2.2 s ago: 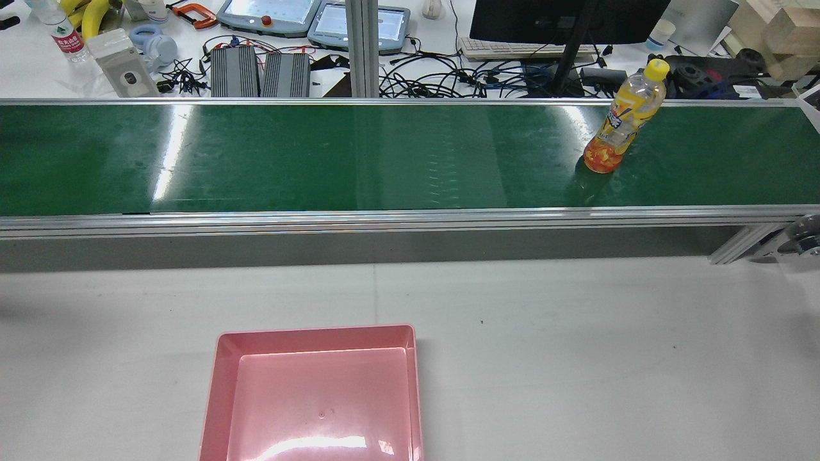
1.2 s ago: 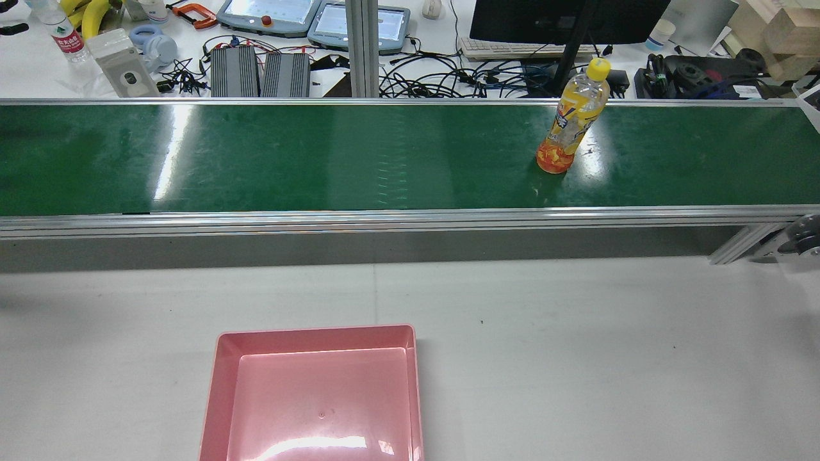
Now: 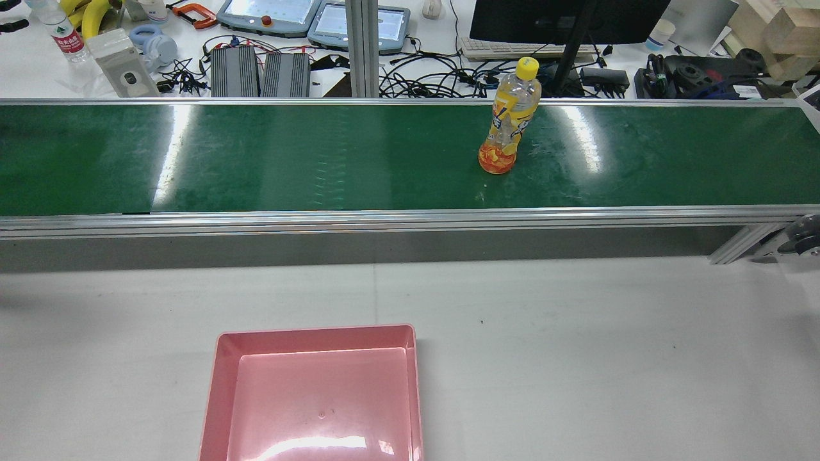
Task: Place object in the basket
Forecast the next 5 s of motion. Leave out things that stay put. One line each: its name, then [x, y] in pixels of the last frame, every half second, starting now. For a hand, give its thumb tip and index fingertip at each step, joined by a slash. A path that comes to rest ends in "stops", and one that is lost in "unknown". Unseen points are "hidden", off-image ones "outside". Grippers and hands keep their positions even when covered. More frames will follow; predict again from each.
orange drink bottle with yellow cap: [511, 117] [489, 117] [463, 117] [431, 116] [401, 115] [372, 115] [352, 115] [315, 115] [286, 115] [259, 114] [236, 114]
five-fingered robot hand: outside outside outside [6, 65]/[40, 3] [19, 66]/[52, 4] [33, 62]/[64, 2] [88, 78]/[121, 19] [132, 82]/[171, 18] [151, 89]/[194, 25] [163, 96]/[209, 30] [158, 96]/[206, 28]

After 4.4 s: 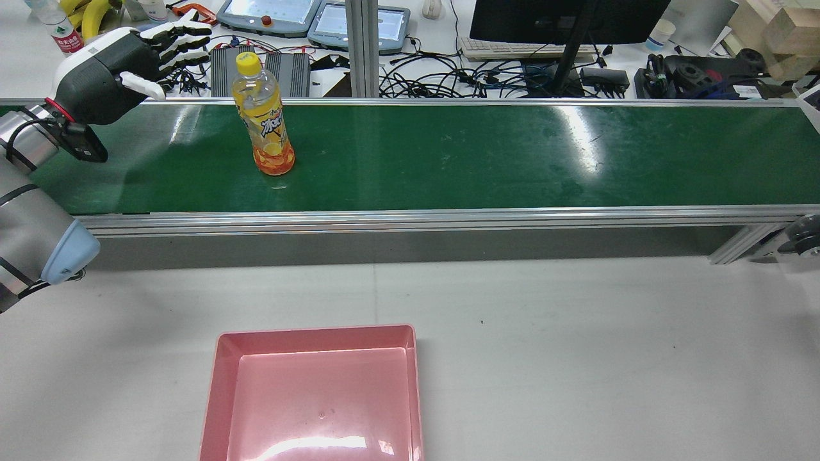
orange drink bottle with yellow cap: [263, 114] [240, 114] [209, 114] [172, 114] [150, 114] [120, 112] [109, 109] [107, 99] [112, 95] [222, 181] [306, 306]
five-fingered robot hand: [164, 96]/[210, 31] [159, 96]/[207, 28] [144, 108]/[190, 32] [121, 130]/[161, 42] [115, 135]/[155, 44] [115, 134]/[151, 59] [115, 127]/[136, 98] [115, 117]/[132, 106] [121, 114]/[138, 104] [225, 207]/[245, 196] [304, 339]/[325, 328]

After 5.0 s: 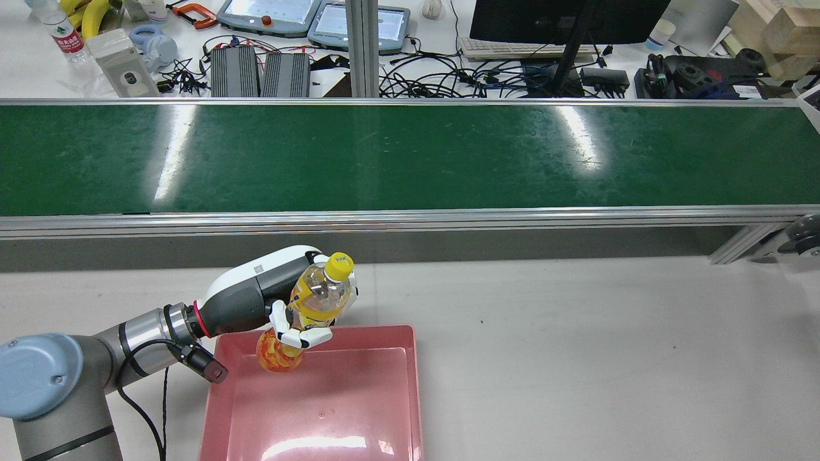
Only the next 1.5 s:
orange drink bottle with yellow cap: [309, 311] [338, 326] [367, 342] [387, 352]
five-fingered robot hand: [307, 344]/[328, 333] [300, 368]/[352, 310] [292, 392]/[377, 287] [287, 408]/[393, 271]

